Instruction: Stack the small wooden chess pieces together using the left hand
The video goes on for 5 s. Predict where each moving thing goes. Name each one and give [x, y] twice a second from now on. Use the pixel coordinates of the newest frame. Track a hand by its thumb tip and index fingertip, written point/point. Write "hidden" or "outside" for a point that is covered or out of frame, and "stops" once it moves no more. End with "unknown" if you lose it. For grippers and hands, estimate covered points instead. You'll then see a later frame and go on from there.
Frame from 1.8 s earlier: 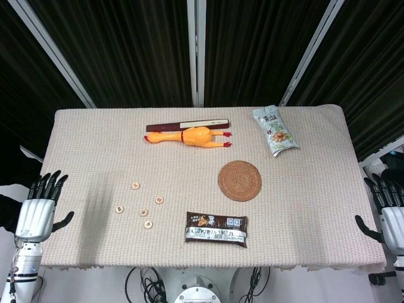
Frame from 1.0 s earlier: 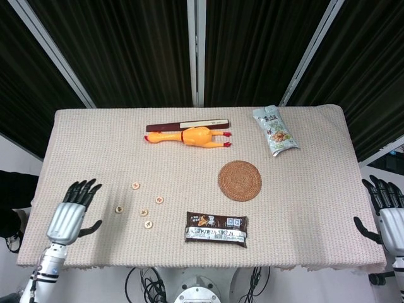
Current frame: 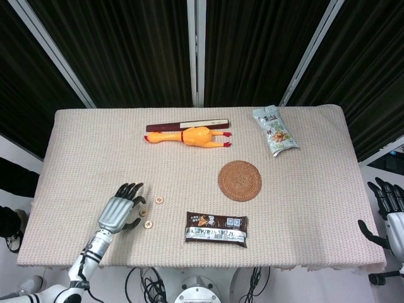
round wooden chess piece with dark character: [144, 213] [144, 213] [143, 212] [141, 211] [135, 209] [121, 209] stops
left robot hand: [140, 219]/[145, 203] [144, 218]/[148, 205] [144, 218]/[147, 206] [142, 216]/[145, 207] [136, 214]/[139, 205] [122, 214]/[124, 206] stops

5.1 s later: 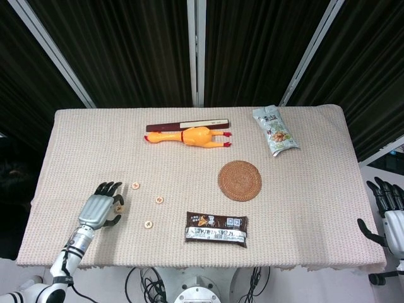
round wooden chess piece with dark character: [148, 224] [148, 224] [148, 224] [148, 224] [148, 224] [146, 224] [127, 211] [120, 208] [119, 208] [119, 208] hidden
left robot hand: [120, 215]/[122, 205] [122, 215]/[127, 199] [148, 228]/[154, 213] [148, 229]/[153, 217] [148, 230]/[151, 220] [147, 229]/[149, 219] [128, 216]/[130, 206] [121, 213]/[122, 203] [120, 213]/[121, 204] [119, 214]/[121, 203] [138, 210]/[141, 197]

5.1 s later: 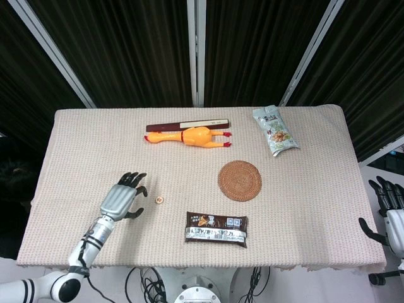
round wooden chess piece with red character: [159, 200] [159, 200] [159, 201] [158, 201] [152, 201] [128, 205] [120, 208] stops
left robot hand: [143, 209]/[146, 196] [155, 205]/[158, 193] [158, 206]/[160, 196] [158, 206]/[160, 197] [152, 206]/[154, 197] [129, 210]/[129, 201] [121, 213]/[121, 203] [120, 212]/[120, 203] [119, 213]/[120, 203] [120, 213]/[121, 200] [129, 204]/[131, 189]

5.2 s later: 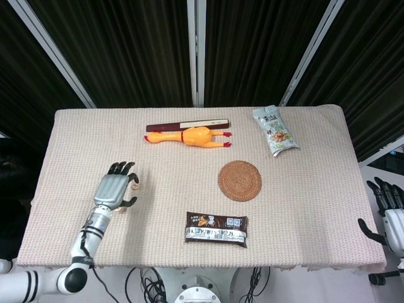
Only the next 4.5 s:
round wooden chess piece with red character: [135, 186] [135, 186] [135, 186] [135, 186] [135, 187] [137, 186] [125, 196] [118, 205] stops
left robot hand: [136, 198]/[137, 182] [135, 188]/[134, 174] [136, 191]/[135, 178] [135, 192]/[134, 181] [135, 191]/[134, 183] [137, 191]/[136, 182] [125, 201]/[124, 191] [117, 210]/[116, 200] stops

